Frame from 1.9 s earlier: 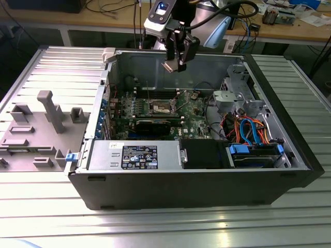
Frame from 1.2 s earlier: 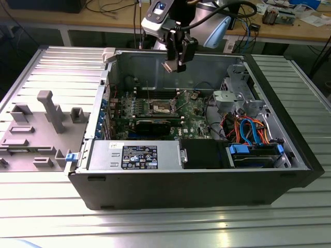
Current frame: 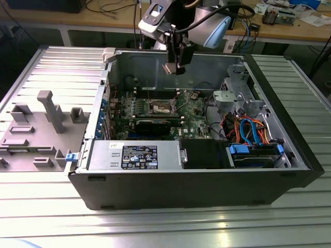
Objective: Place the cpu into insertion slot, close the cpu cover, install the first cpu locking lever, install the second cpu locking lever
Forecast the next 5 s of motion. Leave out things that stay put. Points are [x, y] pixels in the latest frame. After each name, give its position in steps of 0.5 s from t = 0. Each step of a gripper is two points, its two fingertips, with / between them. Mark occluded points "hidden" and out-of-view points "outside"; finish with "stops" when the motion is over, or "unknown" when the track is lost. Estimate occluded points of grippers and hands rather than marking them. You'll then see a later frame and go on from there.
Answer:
square silver CPU: [173, 67] [173, 68] [173, 69] [172, 71] [172, 72] [171, 73] [171, 74] [171, 75] [170, 77] stops
gripper: [179, 74]/[172, 64] [178, 74]/[172, 65] [178, 75]/[173, 65] [177, 77]/[172, 67] [175, 78]/[171, 68] [174, 80]/[171, 70] [174, 81]/[172, 71] [173, 81]/[172, 71] [172, 83]/[171, 73] stops

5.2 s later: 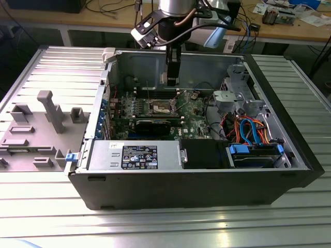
square silver CPU: [170, 79] [169, 80] [169, 83] [168, 87] [165, 95] [164, 97] [164, 99] [163, 101] [162, 103] stops
gripper: [171, 85]/[171, 75] [171, 86]/[170, 76] [171, 87]/[170, 77] [170, 93]/[169, 83] [167, 100]/[166, 90] [166, 103]/[165, 93] [165, 105]/[164, 96] [164, 108]/[163, 98] [164, 109]/[163, 99] stops

